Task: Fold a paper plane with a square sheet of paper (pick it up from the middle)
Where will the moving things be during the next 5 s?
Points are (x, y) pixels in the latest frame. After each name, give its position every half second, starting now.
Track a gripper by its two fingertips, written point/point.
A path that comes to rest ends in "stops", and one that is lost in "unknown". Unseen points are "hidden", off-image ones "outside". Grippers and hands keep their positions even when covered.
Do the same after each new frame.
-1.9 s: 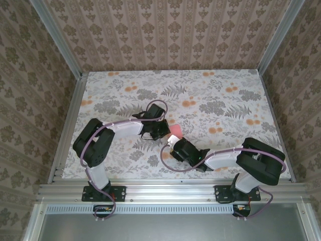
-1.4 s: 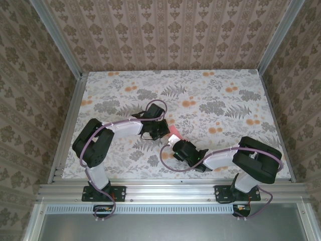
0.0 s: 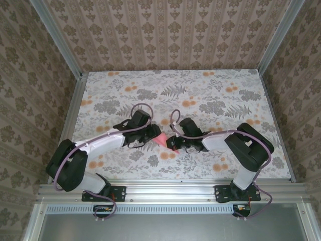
robot's right gripper: (166, 144)/(166, 144) (162, 147)/(162, 147) (162, 146)/(162, 146) (160, 145)/(163, 145) (165, 145)/(170, 144) (171, 146)/(171, 146) (170, 146)/(174, 145) (169, 148)/(174, 144) (170, 150)/(173, 147) (172, 149)/(172, 148) (171, 150)/(172, 150)

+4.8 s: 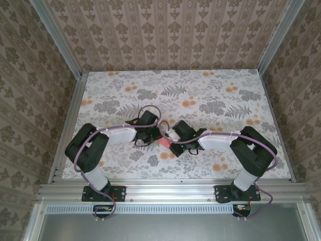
robot's left gripper: (157, 138)/(160, 136) (157, 139)/(160, 137) (157, 138)/(161, 137) (157, 139)/(161, 137) (157, 139)/(161, 137) (158, 139)/(161, 137) (158, 138)/(162, 137) (160, 135)/(166, 132) (164, 136)/(169, 134) (162, 132)/(166, 131) (153, 126)/(157, 125)
robot's right gripper: (172, 149)/(172, 149) (171, 150)/(173, 148) (170, 151)/(173, 149) (171, 151)/(171, 151) (170, 152)/(171, 152) (164, 148)/(165, 148) (168, 149)/(168, 149) stops

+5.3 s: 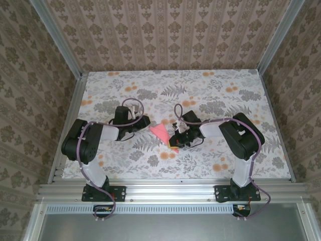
pink folded paper: (162, 135) (163, 135) (164, 135) (165, 135) (165, 135) (168, 136) (170, 138) stops
robot's left gripper: (146, 123)/(150, 121) (165, 129)/(168, 129) (162, 134)/(164, 133) (163, 133)/(165, 132) (163, 133)/(165, 132) (162, 133)/(164, 132) (163, 133)/(164, 132) (161, 132)/(166, 131) (149, 133)/(158, 131) (148, 137)/(157, 134) (146, 137)/(155, 133)
robot's right gripper: (169, 147)/(169, 147) (169, 147)/(169, 147) (169, 146)/(169, 146) (167, 141)/(167, 141) (167, 142)/(167, 142) (170, 146)/(171, 146) (176, 151)/(176, 152) (176, 139)/(180, 140) (177, 140)/(183, 140) (173, 144)/(176, 144) (171, 148)/(172, 147)

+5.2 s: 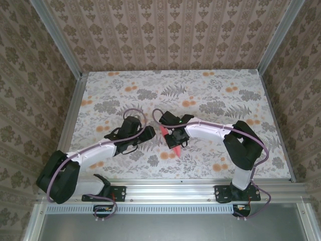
pink folded paper: (171, 140) (175, 136) (178, 134) (179, 132) (180, 130) (182, 130) (183, 130) (183, 130) (178, 128) (183, 127) (184, 127)
robot's left gripper: (143, 136)/(153, 132) (141, 136)/(151, 132) (141, 136)/(150, 132) (141, 137)/(150, 133) (140, 137)/(150, 133) (122, 126)/(135, 122) (89, 131)/(107, 123) (98, 132)/(115, 125) stops
robot's right gripper: (173, 143)/(173, 143) (178, 137)/(180, 137) (177, 140)/(181, 139) (179, 137)/(181, 136) (178, 136)/(182, 135) (189, 105)/(202, 103) (212, 108)/(226, 109) (180, 130)/(188, 131) (179, 129)/(179, 129) (182, 129)/(183, 129) (184, 113)/(195, 112)

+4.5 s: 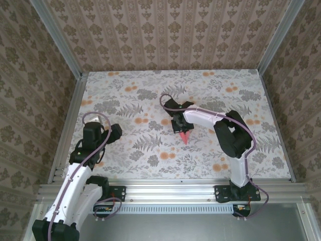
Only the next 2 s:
robot's left gripper: (100, 134)/(116, 127) (99, 134)/(116, 127) (91, 127)/(109, 123) (97, 117)/(114, 116) (96, 114)/(114, 114)
robot's right gripper: (182, 129)/(183, 129) (183, 114)/(194, 113) (223, 116)/(242, 118) (215, 115)/(232, 115) (215, 112)/(233, 112)

